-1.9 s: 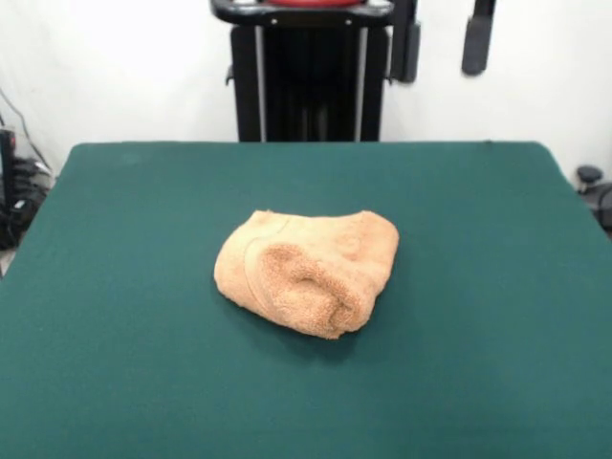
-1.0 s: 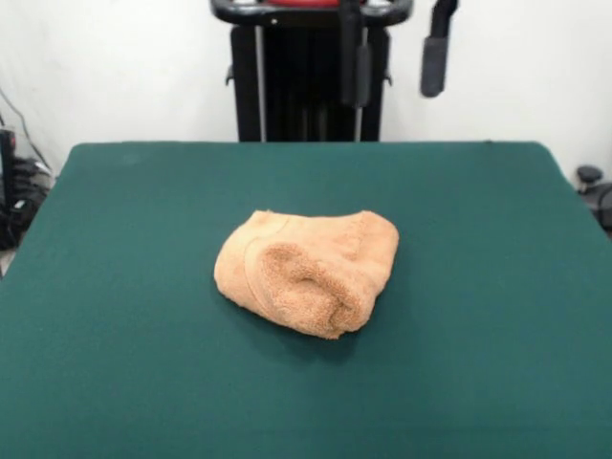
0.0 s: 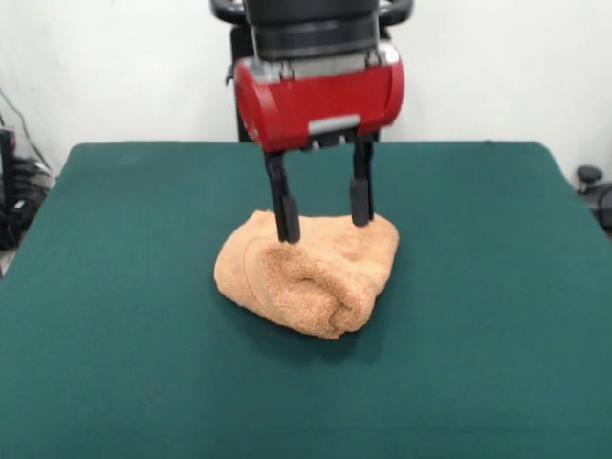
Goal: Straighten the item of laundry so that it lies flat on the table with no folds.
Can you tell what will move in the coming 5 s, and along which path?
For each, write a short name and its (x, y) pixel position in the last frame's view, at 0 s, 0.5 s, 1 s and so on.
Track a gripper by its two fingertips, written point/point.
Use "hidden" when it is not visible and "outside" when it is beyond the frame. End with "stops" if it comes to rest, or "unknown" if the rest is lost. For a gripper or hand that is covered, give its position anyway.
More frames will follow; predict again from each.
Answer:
gripper: (361, 221)/(308, 234) (379, 249)/(331, 263) (393, 249)/(347, 264) (361, 249)/(312, 265) (320, 257)/(271, 273) (359, 231)/(315, 248) (369, 213)/(327, 230) (359, 199)/(314, 216) (330, 187)/(284, 200) (303, 192)/(257, 203) (289, 200)/(245, 211)

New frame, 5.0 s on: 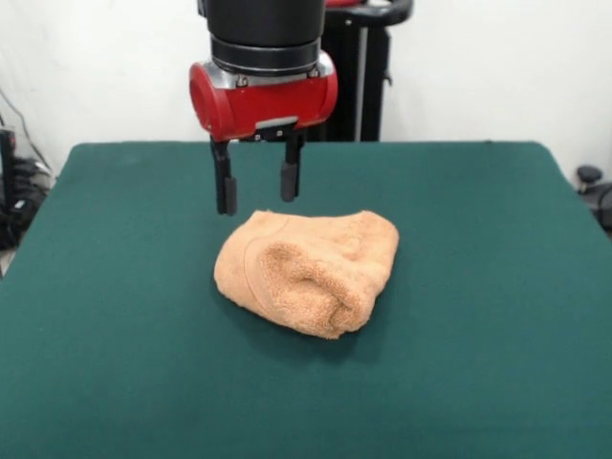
gripper: (289, 200)/(245, 211) (293, 200)/(251, 211) (305, 197)/(266, 209) (312, 198)/(275, 210) (347, 214)/(311, 228) (394, 223)/(363, 239) (380, 226)/(349, 241) (343, 218)/(308, 230) (333, 213)/(296, 225) (339, 213)/(303, 225) (329, 214)/(294, 225)

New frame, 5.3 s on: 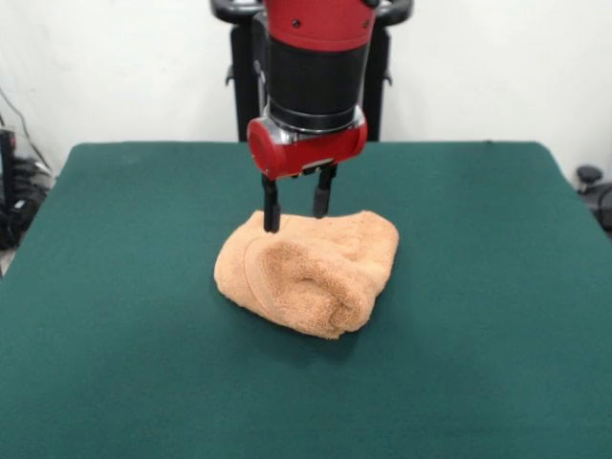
peach towel: (308, 269) (308, 269) (308, 269) (308, 269) (308, 271) (308, 271) (307, 277) (283, 287) (289, 216) (284, 217) (287, 266)
gripper: (318, 218)/(284, 229) (317, 239)/(284, 249) (330, 257)/(298, 268) (333, 261)/(301, 272) (319, 270)/(319, 270) (319, 269)/(319, 269) (312, 256)/(312, 256) (305, 202)/(305, 202) (316, 125)/(316, 125) (314, 122)/(314, 122) (337, 124)/(293, 127)

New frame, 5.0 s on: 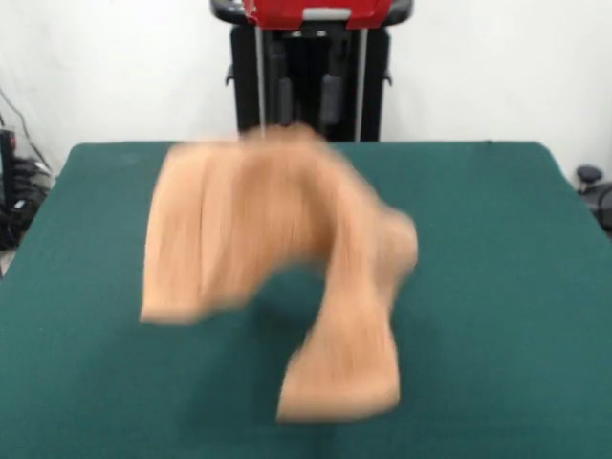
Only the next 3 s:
peach towel: (285, 257) (301, 348) (302, 357) stops
gripper: (330, 123)/(300, 125) (340, 128)/(289, 130) (341, 129)/(290, 131) (362, 142)/(315, 144) (357, 169)/(314, 173) (337, 195)/(296, 200) (341, 214)/(303, 220)

